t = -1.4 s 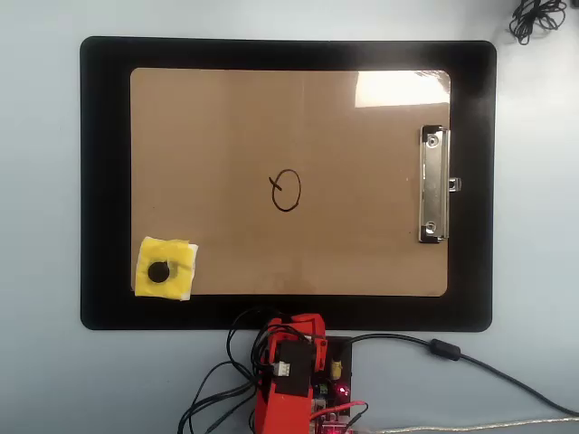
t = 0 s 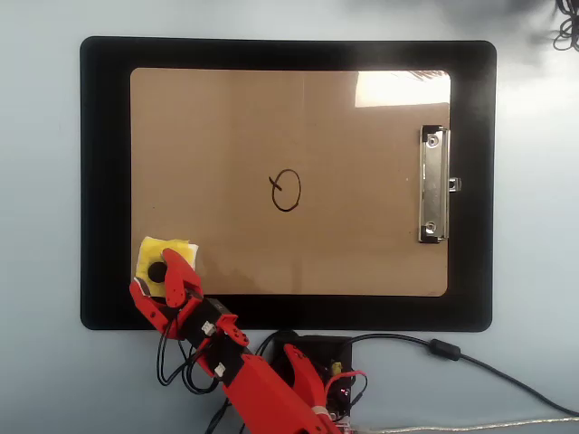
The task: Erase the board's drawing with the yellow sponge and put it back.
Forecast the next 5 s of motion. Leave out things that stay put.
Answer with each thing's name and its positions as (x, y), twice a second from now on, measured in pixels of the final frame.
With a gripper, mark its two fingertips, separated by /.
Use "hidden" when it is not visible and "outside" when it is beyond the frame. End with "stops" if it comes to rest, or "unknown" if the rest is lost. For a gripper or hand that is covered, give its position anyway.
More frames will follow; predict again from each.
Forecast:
yellow sponge with black knob: (166, 269) (166, 269) (176, 274) (204, 275) (267, 244) (293, 203) (294, 206) (297, 180) (310, 167) (303, 207) (287, 197)
red robot gripper: (135, 280)/(166, 250) (140, 279)/(170, 249) (150, 271)/(169, 252) (180, 259)/(196, 248) (251, 221)/(270, 217) (283, 180)/(300, 180) (286, 185)/(302, 185) (290, 160)/(306, 160) (303, 146)/(320, 148) (296, 187)/(313, 188) (279, 177)/(296, 177)

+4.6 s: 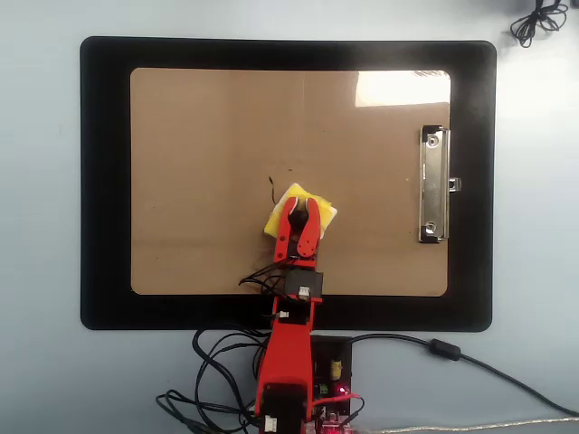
yellow sponge with black knob: (300, 217) (284, 192) (264, 159) (274, 217) (280, 183) (284, 174) (197, 225) (164, 249) (159, 258) stops
red robot gripper: (293, 197)/(310, 198) (275, 172)/(292, 172) (252, 138)/(269, 137) (264, 197)/(280, 196) (270, 163)/(287, 163) (275, 153)/(292, 153) (178, 205)/(195, 198) (142, 231)/(158, 221) (120, 249)/(151, 227) (234, 278)/(257, 269) (284, 323)/(299, 322)

